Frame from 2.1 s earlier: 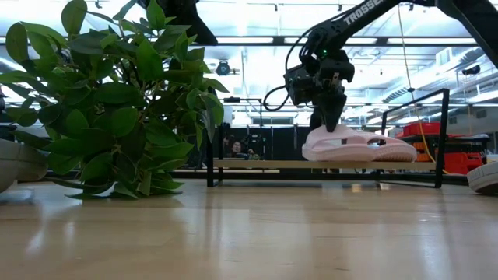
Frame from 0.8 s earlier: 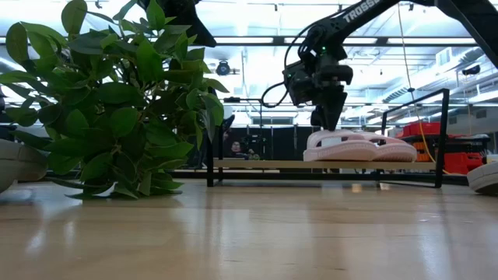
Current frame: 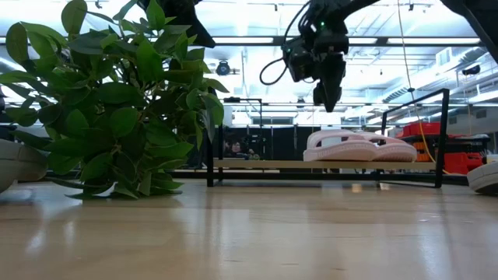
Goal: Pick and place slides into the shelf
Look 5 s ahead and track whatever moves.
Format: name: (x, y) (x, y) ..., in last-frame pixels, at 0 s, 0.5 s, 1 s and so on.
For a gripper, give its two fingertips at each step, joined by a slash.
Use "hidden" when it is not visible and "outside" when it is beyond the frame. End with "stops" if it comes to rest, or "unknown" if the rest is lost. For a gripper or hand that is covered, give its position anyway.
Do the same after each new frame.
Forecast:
left gripper: (215, 46)/(210, 47) (214, 47)/(209, 48) (214, 47)/(209, 48) (214, 47)/(209, 48) (214, 47)/(209, 48) (214, 47)/(209, 48) (214, 47)/(209, 48) (214, 48)/(209, 49) (199, 37)/(192, 40) (176, 18)/(164, 26) outside
right gripper: (330, 112)/(327, 110) (321, 105)/(318, 104) (302, 124)/(299, 123) (299, 143)/(296, 141) (310, 146)/(306, 145) (318, 144)/(313, 144) (320, 138)/(316, 138) (337, 92)/(334, 91) (368, 50)/(364, 48) (399, 25)/(395, 24) outside

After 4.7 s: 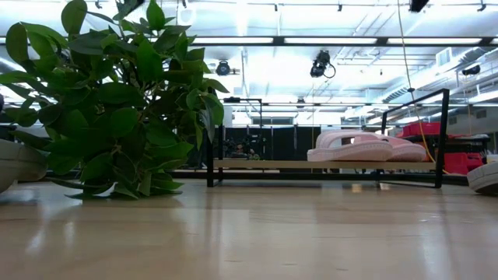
grey slide sandal: (17, 164) (17, 164) (17, 164) (17, 164) (17, 164) (17, 164) (17, 164) (17, 164) (16, 152) (14, 140) (17, 146)

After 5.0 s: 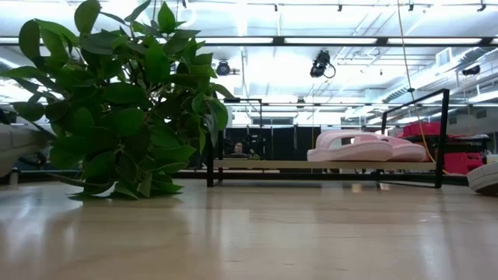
grey slide sandal: (17, 146) (5, 130) hidden hidden hidden hidden hidden hidden hidden hidden hidden

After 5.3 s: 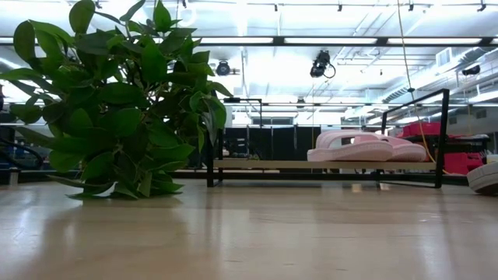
grey slide sandal: hidden hidden hidden (285, 44) (285, 89) (282, 98) (272, 106) (267, 115) (265, 125) (262, 134) (257, 135)
right gripper: outside outside outside outside (305, 72)/(311, 69) (299, 85)/(306, 82) (290, 92)/(296, 89) (288, 100)/(293, 98) (286, 111)/(291, 108) (281, 128)/(283, 124) (271, 125)/(274, 124)

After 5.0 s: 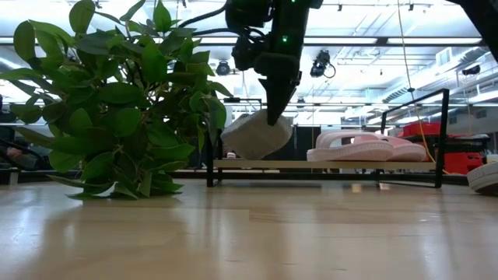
grey slide sandal: (257, 135) (251, 144) stops
right gripper: (271, 125)/(274, 124) (268, 125)/(271, 123) (288, 121)/(290, 120) (318, 112)/(317, 110) (436, 41)/(433, 39) outside outside outside outside outside outside

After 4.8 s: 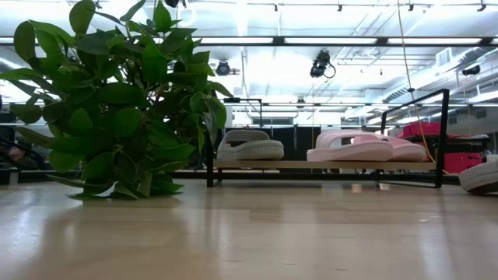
grey slide sandal: (481, 177) (482, 164) (482, 144) (482, 151) (486, 167) (486, 176) stops

